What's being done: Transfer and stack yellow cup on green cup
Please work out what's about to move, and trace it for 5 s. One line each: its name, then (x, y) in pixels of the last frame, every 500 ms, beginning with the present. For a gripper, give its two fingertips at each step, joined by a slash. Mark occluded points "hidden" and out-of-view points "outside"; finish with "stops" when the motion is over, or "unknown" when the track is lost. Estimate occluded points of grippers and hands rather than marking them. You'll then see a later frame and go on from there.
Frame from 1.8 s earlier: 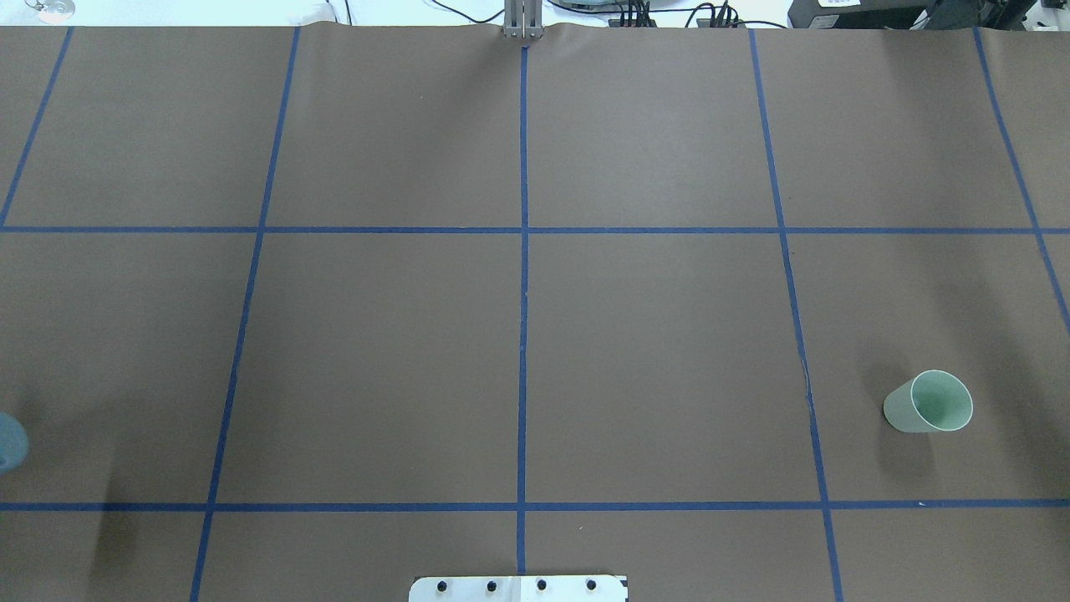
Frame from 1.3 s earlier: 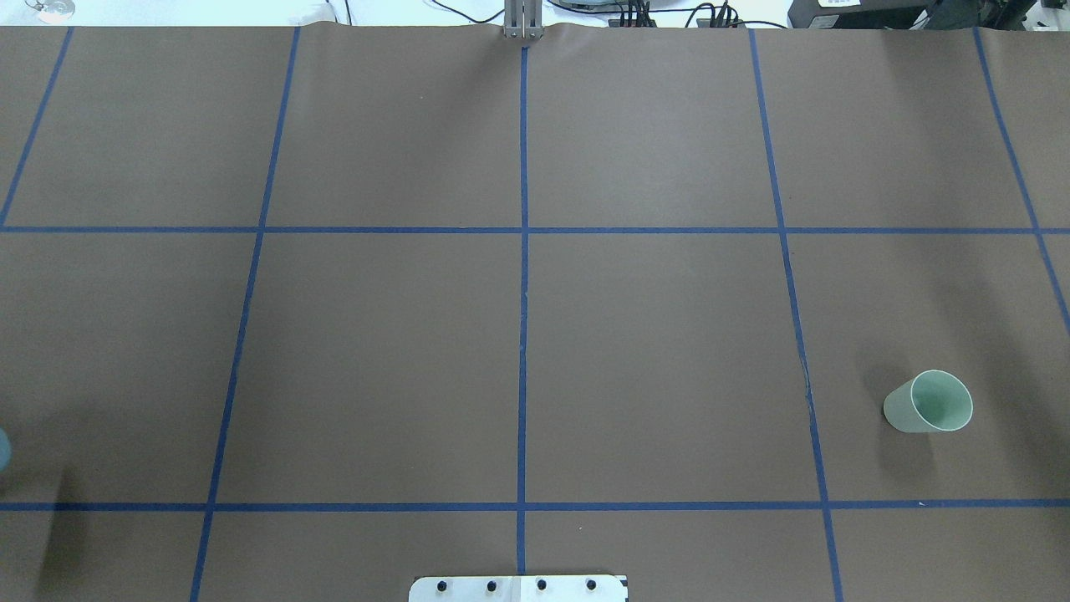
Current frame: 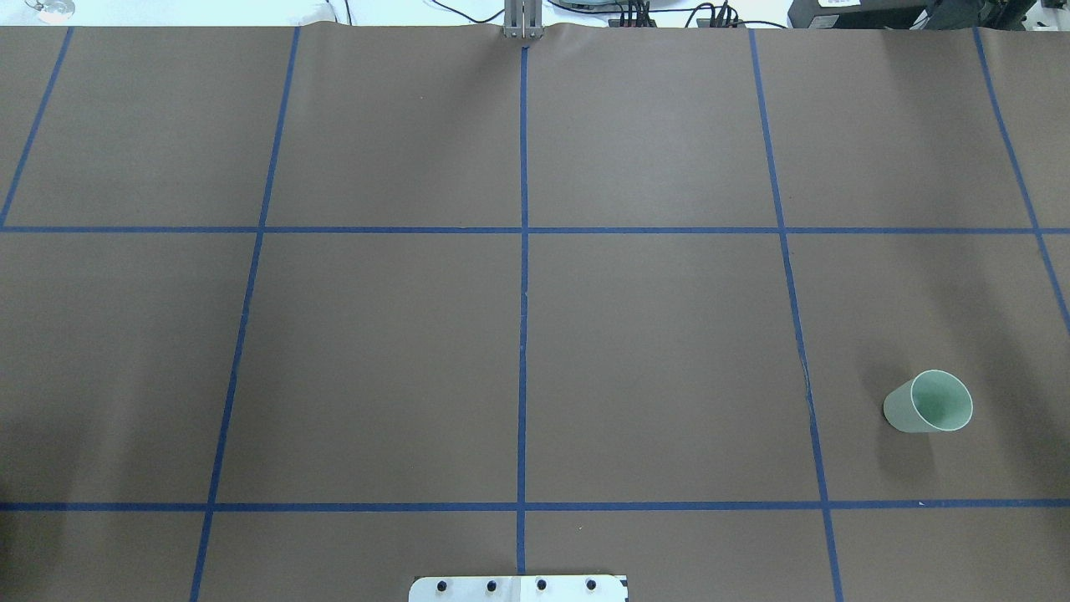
yellow cup: hidden hidden hidden hidden hidden hidden hidden (324, 211) (421, 286) (481, 329) (512, 339)
robot's left gripper: outside outside outside outside outside outside/(5, 106) (145, 139)/(180, 157) (322, 195)/(354, 211) (428, 274)/(459, 293) (487, 317)/(520, 338) (516, 323)/(551, 344)
robot's right gripper: outside outside outside outside (1051, 200)/outside (882, 174)/(942, 169) (699, 179)/(762, 185) (592, 220)/(652, 238) (548, 236)/(610, 256) (532, 246)/(595, 266) (525, 265)/(587, 284)

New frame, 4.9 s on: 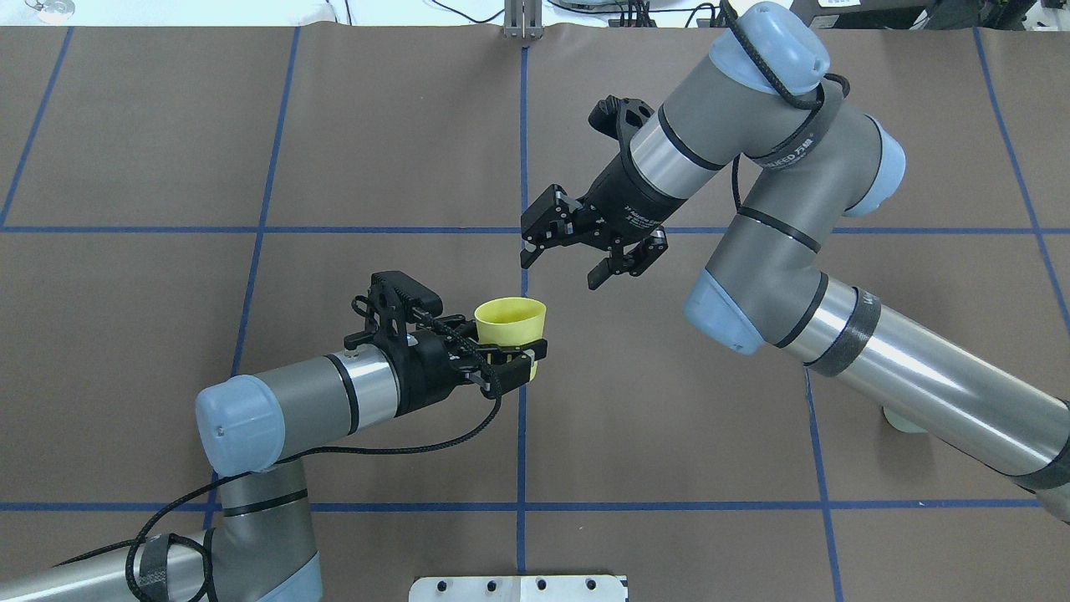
yellow cup: (510, 339) (529, 334) (530, 334) (530, 334) (534, 333) (536, 332) (539, 331) (541, 331) (544, 327) (569, 305) (625, 234)
robot's left gripper: (513, 323)/(548, 344) (531, 319)/(567, 341) (532, 319)/(568, 340) (532, 319)/(568, 340) (536, 317)/(573, 339) (540, 316)/(576, 338) (542, 316)/(578, 337) (545, 316)/(581, 337) (534, 310)/(584, 339) (529, 304)/(579, 332) (501, 300)/(551, 326)
robot's right gripper: (525, 262)/(588, 282) (522, 287)/(582, 304) (531, 300)/(581, 314) (539, 309)/(577, 320) (541, 311)/(577, 321) (549, 315)/(575, 322) (559, 319)/(576, 324) (565, 320)/(572, 322) (568, 319)/(572, 320) (584, 301)/(588, 302) (645, 232)/(648, 233)

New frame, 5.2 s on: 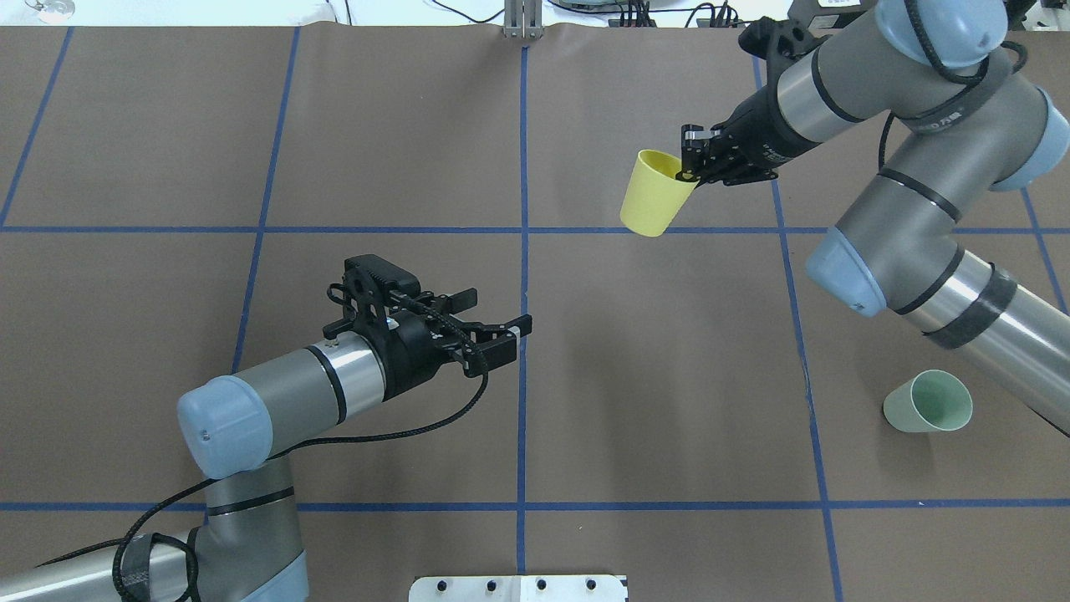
yellow cup: (657, 192) (797, 201) (935, 211) (961, 285) (986, 357) (976, 367) (967, 377) (960, 381) (957, 384) (939, 399) (939, 398)
robot's left gripper: (479, 296)/(529, 321) (381, 287)/(437, 310) (312, 244)/(374, 262) (280, 235)/(342, 251) (275, 233)/(337, 249) (273, 234)/(334, 250) (272, 235)/(333, 251) (271, 235)/(332, 250) (271, 235)/(332, 250) (271, 235)/(331, 250) (227, 212)/(287, 225)
robot's right gripper: (679, 186)/(683, 186) (811, 153)/(815, 153) (970, 193)/(974, 193) (1040, 265)/(1044, 264) (1021, 336)/(1025, 336) (1012, 356)/(1016, 355) (1002, 359)/(1006, 358) (991, 360)/(995, 359) (993, 363)/(997, 362) (972, 368)/(998, 362) (969, 369)/(1036, 355)

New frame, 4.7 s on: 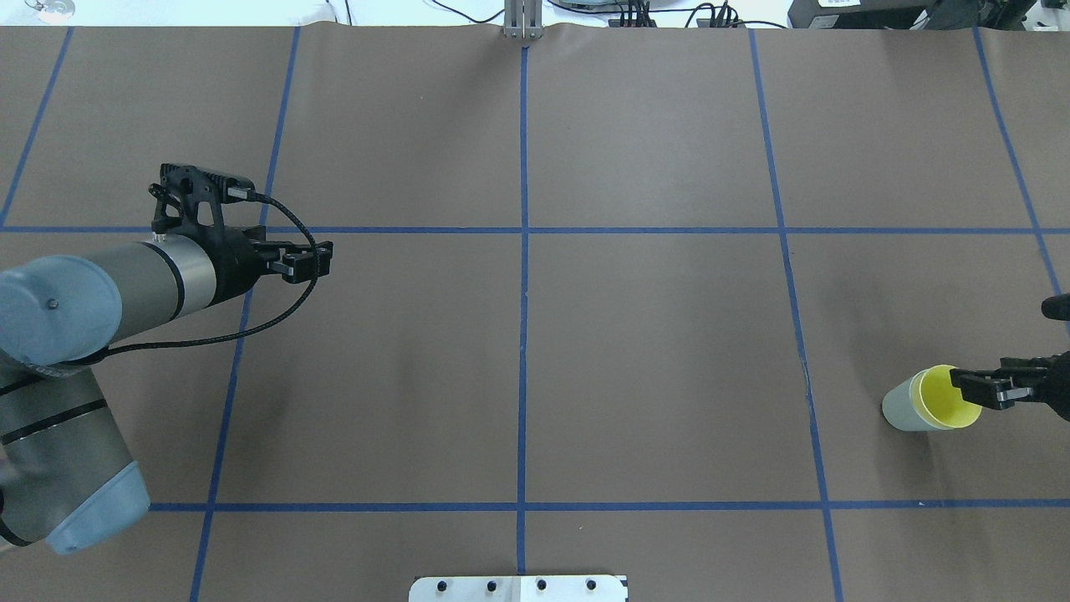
robot's left gripper: (268, 233)/(329, 248) (192, 194)/(251, 209) (7, 121)/(75, 153) outside outside outside outside outside outside stops
robot's right gripper: (964, 372)/(1008, 362) (979, 354)/(1046, 339) (1025, 290)/outside outside outside outside outside outside stops

